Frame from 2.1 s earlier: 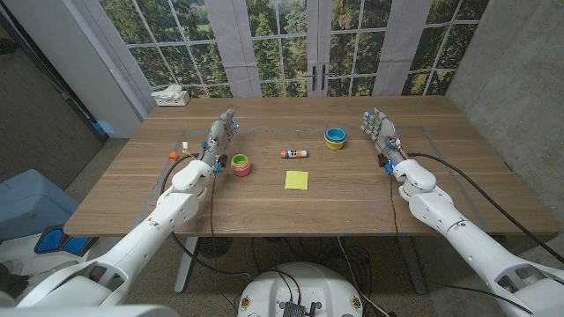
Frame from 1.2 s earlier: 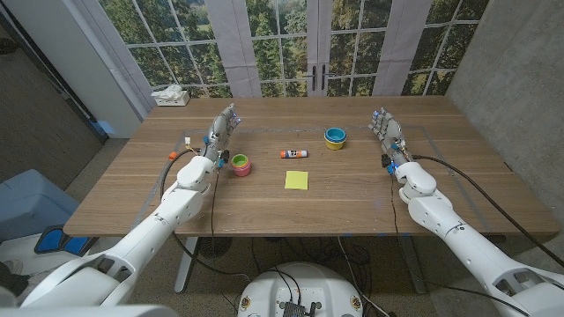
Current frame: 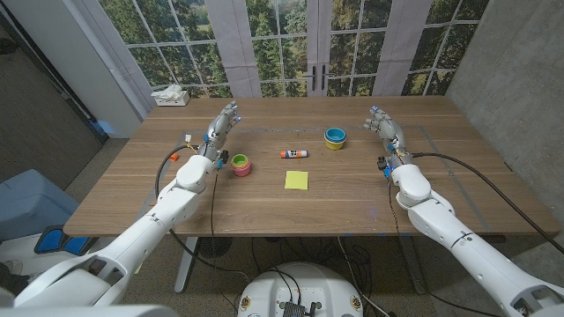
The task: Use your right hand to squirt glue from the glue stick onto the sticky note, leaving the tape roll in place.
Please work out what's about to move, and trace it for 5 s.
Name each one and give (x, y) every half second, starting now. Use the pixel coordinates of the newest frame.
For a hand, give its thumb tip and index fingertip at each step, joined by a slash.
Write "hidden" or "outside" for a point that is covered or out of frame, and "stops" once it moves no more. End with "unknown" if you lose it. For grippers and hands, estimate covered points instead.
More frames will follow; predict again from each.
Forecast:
right robot hand: (364, 125)/(373, 107) (368, 139)/(368, 111) (372, 141)/(364, 110) (360, 117)/(370, 104) (354, 122)/(363, 102) (347, 121)/(354, 101) (340, 121)/(345, 101) (333, 121)/(336, 103) (327, 122)/(329, 105) (320, 123)/(319, 107) (314, 125)/(312, 108)

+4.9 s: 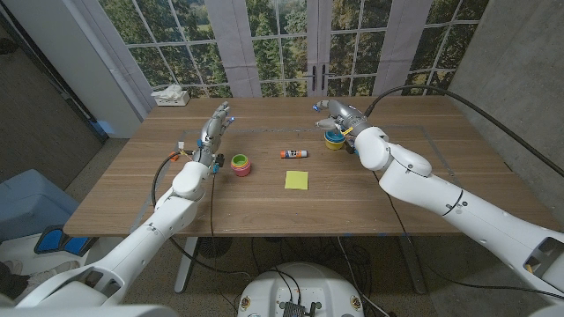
right robot hand: (316, 124)/(315, 107) (308, 126)/(306, 110) (301, 129)/(298, 112) (296, 133)/(293, 117) (291, 136)/(290, 119) (287, 139)/(287, 122) (285, 143)/(285, 126) (283, 146)/(283, 130) (282, 149)/(282, 133) (281, 153)/(281, 137) (280, 155)/(282, 141)

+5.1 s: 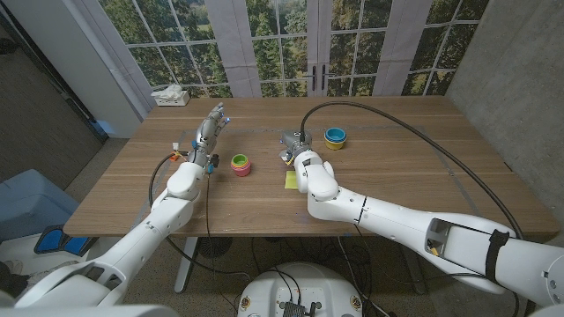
robot's right hand: (286, 149) (287, 151) (290, 153) (294, 155) (298, 155) (296, 158) (292, 160) (289, 163) (291, 165) (294, 165) (294, 158)

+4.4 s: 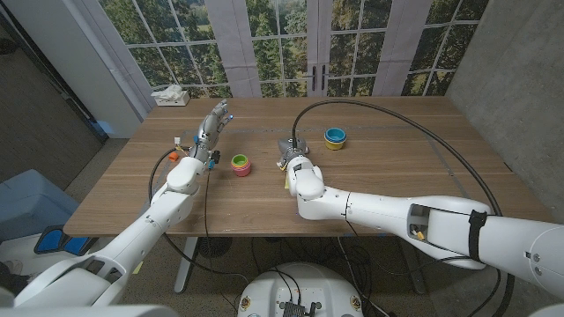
glue stick with orange base: hidden hidden hidden (300, 152) (305, 149) (309, 146) (313, 146) (316, 147) (318, 147) stops
left robot hand: (221, 114)/(226, 100) (223, 112)/(228, 99) (225, 111)/(231, 98) (227, 110)/(234, 97) (232, 111)/(239, 99) (238, 112)/(245, 101) (244, 115)/(251, 106) (251, 120)/(257, 112) (258, 126)/(264, 118) (266, 134)/(270, 125) (272, 141)/(276, 130)
right robot hand: (285, 158)/(284, 148) (287, 157)/(286, 146) (290, 156)/(289, 145) (293, 155)/(292, 144) (299, 152)/(298, 139) (306, 149)/(303, 135) (310, 148)/(308, 133) (313, 148)/(312, 133) (315, 148)/(315, 133) stops

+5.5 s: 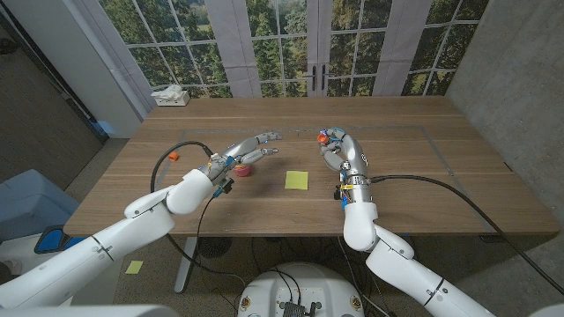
glue stick with orange base: (323, 149) (324, 150) (323, 149) (320, 151) (317, 153) (315, 154) (313, 155) (309, 156) (305, 157) (303, 160) (303, 162)
left robot hand: (278, 151)/(282, 137) (280, 158)/(284, 144) (281, 163)/(285, 149) (281, 171)/(285, 156) (282, 177)/(285, 163) (283, 181)/(285, 167) (287, 184)/(288, 172) (289, 185)/(289, 176) stops
right robot hand: (321, 151)/(321, 133) (321, 154)/(322, 135) (318, 154)/(319, 134) (315, 157)/(316, 137) (311, 158)/(312, 138) (309, 158)/(310, 138) (308, 160)/(308, 140) (304, 160)/(303, 140) (301, 160)/(300, 141) (300, 160)/(299, 145) (300, 159)/(300, 148)

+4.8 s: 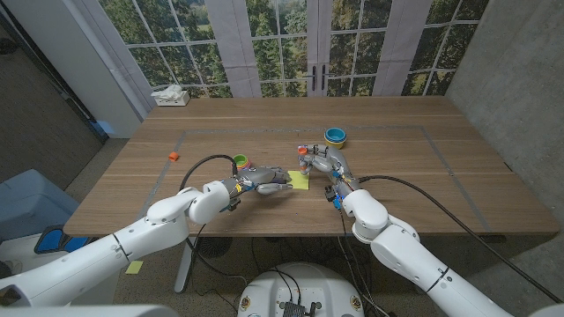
left robot hand: (293, 187)/(291, 179) (293, 186)/(291, 179) (293, 185)/(292, 178) (293, 184)/(292, 177) (294, 183)/(292, 177) (294, 182)/(293, 176) (295, 182)/(293, 176) (296, 182)/(293, 176) (297, 183)/(294, 176) (298, 178)/(295, 171) (297, 169)/(295, 162)
right robot hand: (300, 159)/(300, 147) (300, 159)/(300, 148) (301, 159)/(301, 149) (301, 160)/(301, 150) (301, 160)/(300, 151) (301, 162)/(299, 152) (298, 166)/(297, 155) (297, 168)/(296, 158) (298, 164)/(297, 153) (301, 160)/(301, 146) (306, 158)/(306, 141)

